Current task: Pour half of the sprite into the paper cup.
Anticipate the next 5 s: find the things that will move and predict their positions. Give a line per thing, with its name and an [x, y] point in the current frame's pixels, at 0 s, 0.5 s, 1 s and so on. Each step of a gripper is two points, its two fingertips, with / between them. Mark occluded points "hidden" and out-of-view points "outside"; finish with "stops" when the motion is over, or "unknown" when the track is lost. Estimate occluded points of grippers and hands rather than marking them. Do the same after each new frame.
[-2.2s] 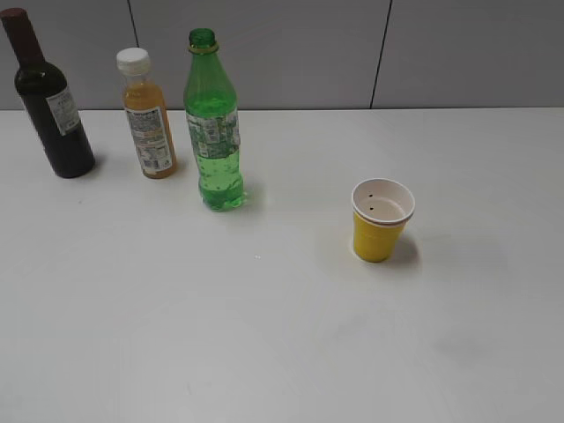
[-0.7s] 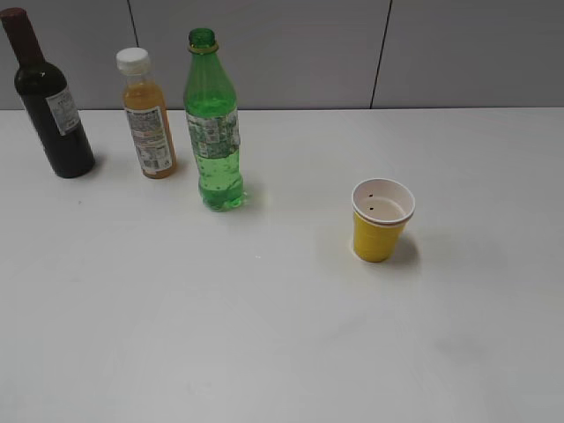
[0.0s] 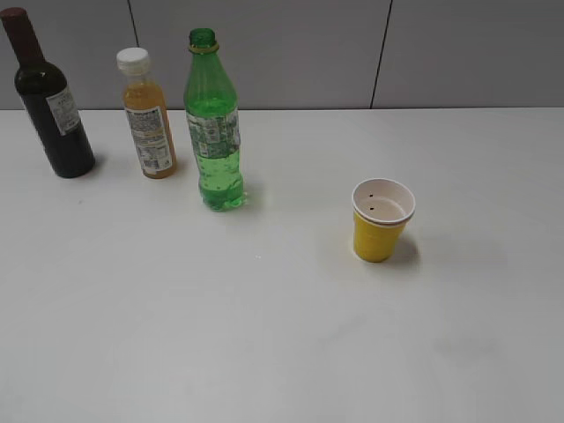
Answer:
robot's right gripper: outside outside [497, 226]/[555, 210] [432, 246]/[482, 227] [400, 251]/[449, 229] [380, 247]/[427, 225] [370, 258]/[415, 238] [356, 258]/[398, 238] [346, 252]/[386, 232] [343, 247]/[380, 229] [340, 240]/[374, 224]

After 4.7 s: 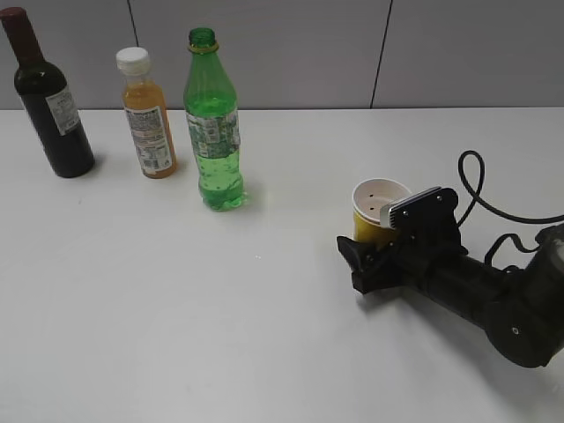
yellow paper cup: [382, 219] [377, 216] [377, 216] [362, 202] [304, 220] [277, 233] [260, 243] [247, 251] [249, 247] stops
robot's right gripper: [343, 246]/[378, 229] [342, 239]/[372, 224] [344, 237]/[370, 224] [328, 224]/[353, 207] [267, 259]/[280, 228] [237, 274]/[246, 241] [232, 290]/[240, 258] [229, 296]/[234, 263] [228, 289]/[238, 249] [255, 293]/[265, 248] [309, 258]/[323, 216]

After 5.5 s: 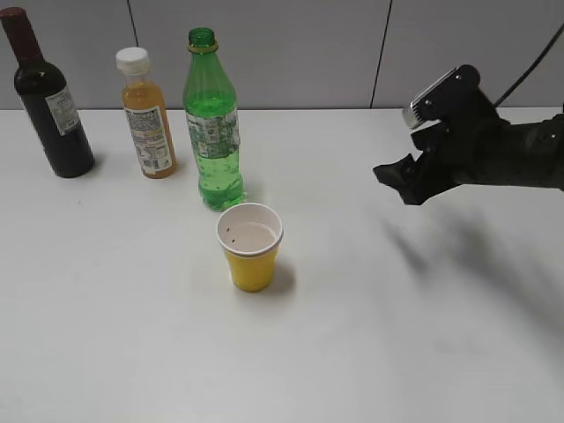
robot's right gripper: [379, 175]/[412, 146] [467, 124]/[516, 110] [526, 144]/outside outside outside outside outside outside stops

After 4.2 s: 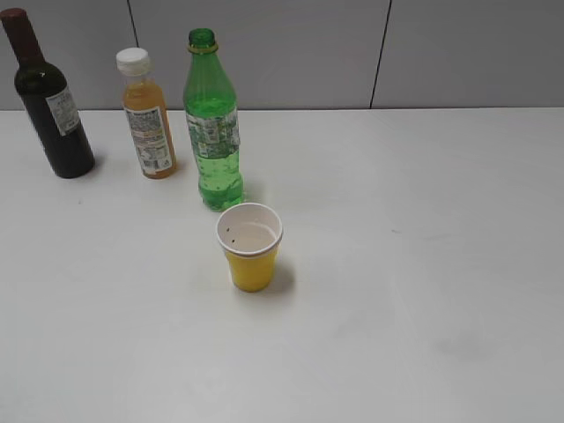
robot's left gripper: outside outside outside outside outside outside/[35, 86] [51, 98]/[104, 113] [115, 124]/[154, 142] [152, 133]/[188, 154] [184, 139]/[218, 159] [204, 136]/[237, 155]

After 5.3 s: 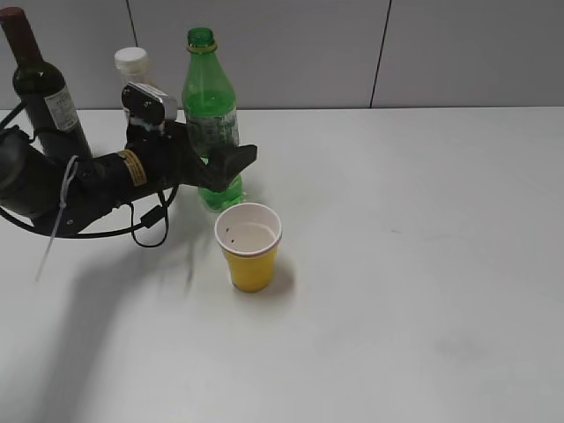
green Sprite bottle: [213, 124] [213, 124] [211, 119] [189, 113] [168, 108] [142, 106] [103, 111] [101, 117] [105, 135] [107, 153] [110, 161]
robot's left gripper: [219, 133]/[252, 152] [220, 135]/[253, 152] [226, 131]/[250, 143] [221, 131]/[243, 139] [200, 127]/[224, 136] [149, 117]/[179, 129] [95, 121]/[130, 139] [96, 118]/[131, 144] [94, 122]/[126, 152] [102, 137]/[126, 170] [101, 134]/[122, 170]

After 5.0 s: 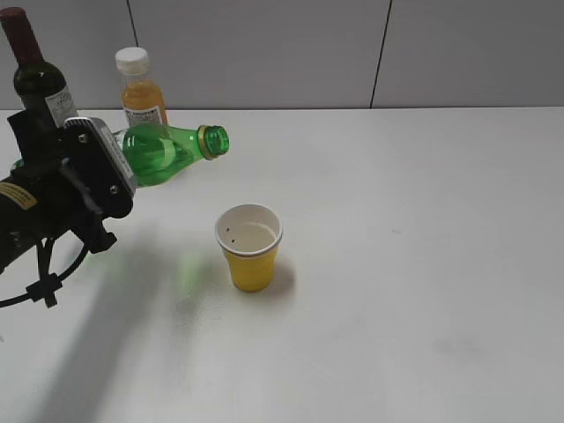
green Sprite bottle: [110, 161] [105, 161] [98, 157] [97, 156] [96, 155] [97, 154] [97, 154] [102, 153] [112, 134] [103, 108] [163, 86]
robot's left gripper: [102, 135]/[123, 171] [96, 132]/[114, 168] [88, 125]/[105, 161] [88, 122]/[103, 158] [88, 118]/[100, 155] [88, 116]/[99, 154] [88, 116]/[99, 153] [86, 116]/[104, 153] [116, 131]/[146, 161] [114, 122]/[148, 135] [172, 94]/[200, 105]

